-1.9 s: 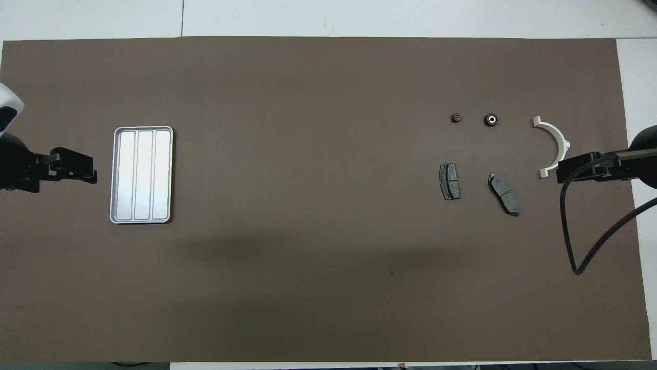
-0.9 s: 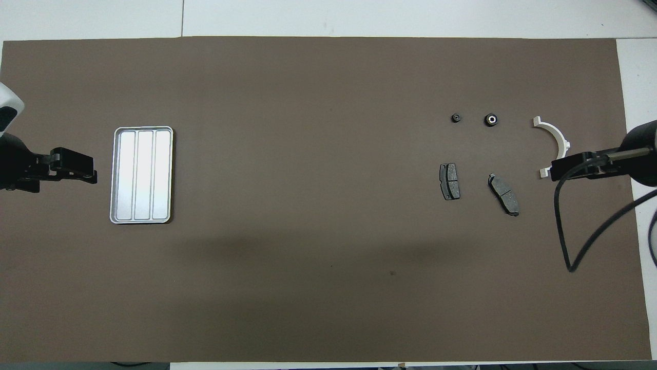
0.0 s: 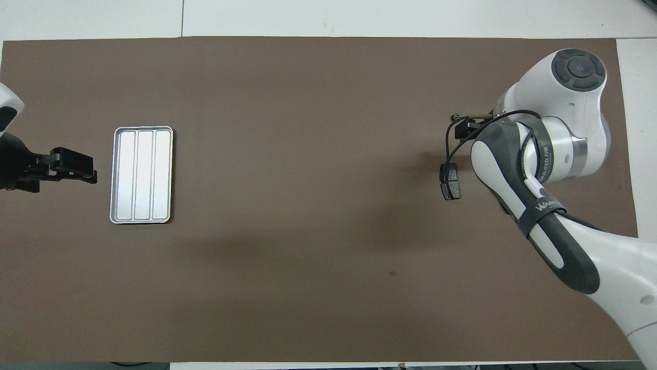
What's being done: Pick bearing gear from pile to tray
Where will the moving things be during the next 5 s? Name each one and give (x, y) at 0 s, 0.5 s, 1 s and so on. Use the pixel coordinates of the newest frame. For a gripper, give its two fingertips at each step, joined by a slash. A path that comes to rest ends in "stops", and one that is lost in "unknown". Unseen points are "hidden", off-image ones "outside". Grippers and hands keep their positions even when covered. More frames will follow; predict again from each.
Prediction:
robot's right gripper: (503, 141)/(465, 140) (483, 134)/(447, 131) (477, 128)/(442, 125) (474, 123)/(442, 119) (468, 118)/(445, 113) (465, 118)/(447, 114) (465, 118)/(456, 116) (466, 125)/(457, 123) (481, 124)/(470, 123) (363, 165)/(351, 160) (296, 198)/(288, 191)

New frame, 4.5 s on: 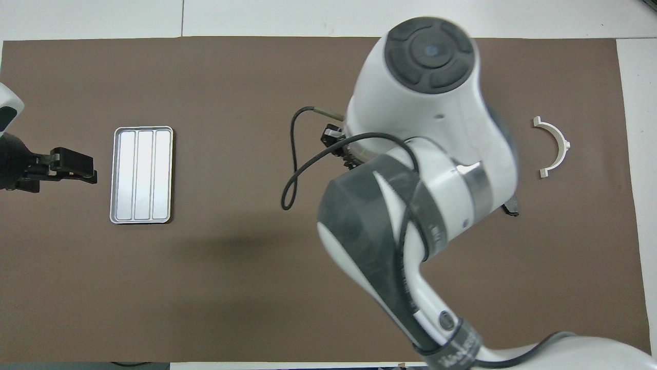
robot's left gripper: (90, 176)/(35, 185) (90, 176)/(35, 185) (90, 176)/(35, 185) (90, 176)/(35, 185) (89, 177)/(34, 186) (150, 162)/(100, 182) (261, 165)/(223, 183) (301, 182)/(269, 198) (297, 188)/(274, 200) (297, 193)/(277, 202) (281, 194)/(273, 198)
robot's right gripper: (362, 166)/(351, 160) (296, 198)/(288, 192) (291, 199)/(284, 193) (292, 200)/(284, 193) (325, 187)/(298, 162) (432, 135)/(387, 123) (555, 98)/(509, 105) (535, 109)/(496, 115) (514, 121)/(478, 123) (507, 117)/(473, 120) (505, 116)/(475, 118)

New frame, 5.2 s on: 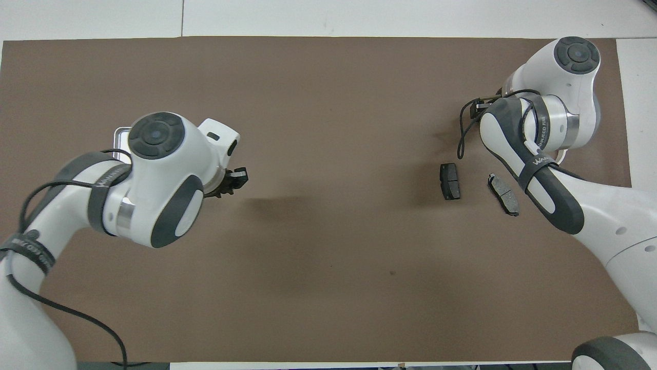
small black bearing gear: hidden (155, 190) (138, 193) (141, 195) (143, 196) (143, 196) (143, 196) (143, 196) hidden (143, 196) (143, 196)
robot's left gripper: (229, 188)/(220, 191) (133, 185)/(123, 186) (135, 191)/(125, 191) (141, 193)/(132, 194) (144, 196)/(135, 197) (154, 192)/(119, 195) (156, 184)/(120, 186) (172, 177)/(135, 181) (241, 171)/(205, 183) (293, 182)/(260, 197) (293, 180)/(264, 195)
robot's right gripper: (500, 116)/(477, 117) (498, 118)/(485, 118) (511, 119)/(495, 121) (400, 156)/(382, 150) (303, 189)/(290, 180) (290, 193)/(280, 185) (294, 193)/(281, 183) (339, 156)/(307, 134) (413, 122)/(374, 109) (464, 107)/(421, 105) (533, 113)/(485, 120)

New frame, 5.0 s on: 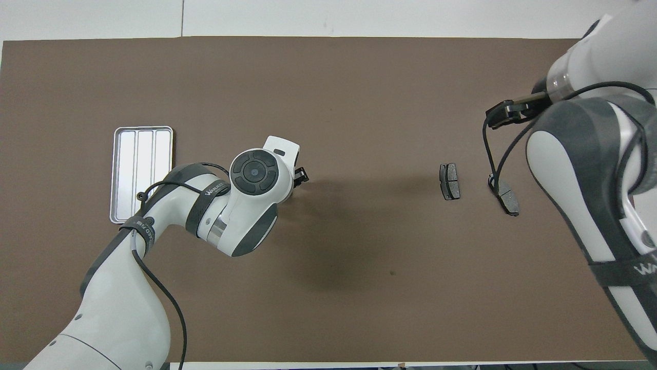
larger black bearing gear with silver centre: hidden hidden hidden hidden (188, 168) (150, 163) (145, 162) stops
robot's left gripper: (293, 180)/(264, 195) (294, 183)/(270, 195) (291, 184)/(273, 193) (276, 182)/(264, 187) (176, 158)/(162, 161) (144, 156)/(130, 158) (147, 155)/(134, 158) (149, 156)/(136, 158) (148, 156)/(135, 158) (153, 157)/(129, 161) (121, 151)/(78, 159)
robot's right gripper: (539, 114)/(491, 122) (602, 150)/(544, 158) (621, 158)/(562, 164) (618, 165)/(560, 169) (612, 174)/(555, 177) (611, 174)/(554, 177) (611, 174)/(554, 177) (614, 174)/(557, 177) stops

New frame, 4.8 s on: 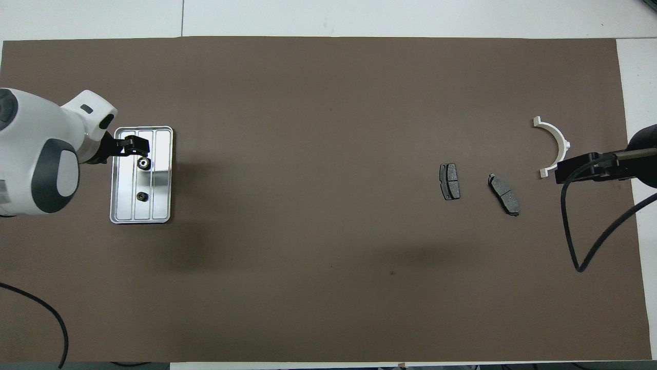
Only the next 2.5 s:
robot's left gripper: (141, 151)/(102, 158) (83, 166)/(31, 176) (87, 171)/(34, 181) (73, 143)/(17, 152) (49, 148)/outside (62, 154)/(4, 161)

